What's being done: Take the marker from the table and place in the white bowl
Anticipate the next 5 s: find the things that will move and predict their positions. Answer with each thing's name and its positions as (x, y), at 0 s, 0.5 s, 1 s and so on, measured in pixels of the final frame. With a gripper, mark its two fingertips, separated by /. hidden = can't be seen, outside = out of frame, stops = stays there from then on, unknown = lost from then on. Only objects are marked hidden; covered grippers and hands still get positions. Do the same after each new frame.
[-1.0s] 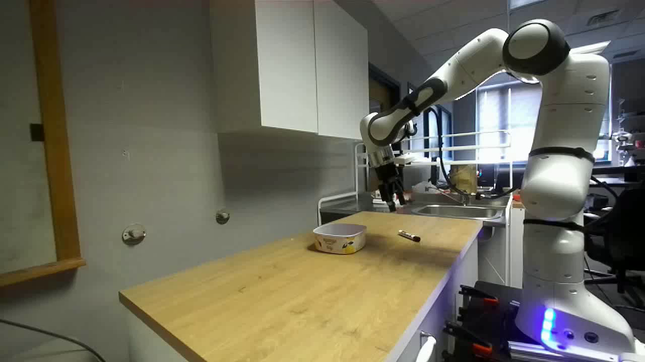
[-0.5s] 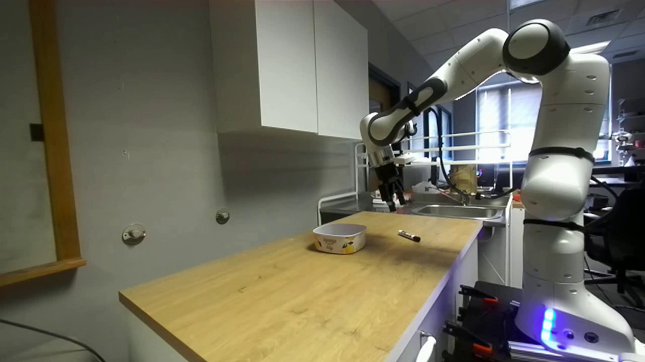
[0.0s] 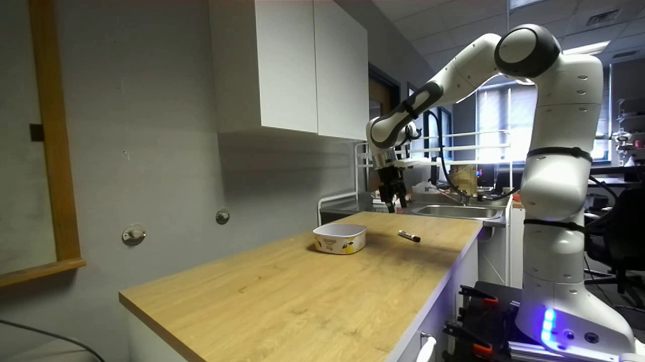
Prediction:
black marker: (409, 236) (409, 236) (409, 236) (409, 236) (409, 236) (406, 233) (394, 218) (374, 202) (356, 200) (344, 212) (333, 224)
gripper: (403, 208)/(391, 214) (411, 217)/(394, 217) (408, 224)/(390, 223) (412, 233)/(392, 233) (408, 237)/(398, 238) (404, 236)/(400, 236) (392, 214)/(388, 215) (370, 192)/(365, 192) (354, 192)/(349, 192) (340, 208)/(335, 209) (336, 219)/(326, 222)

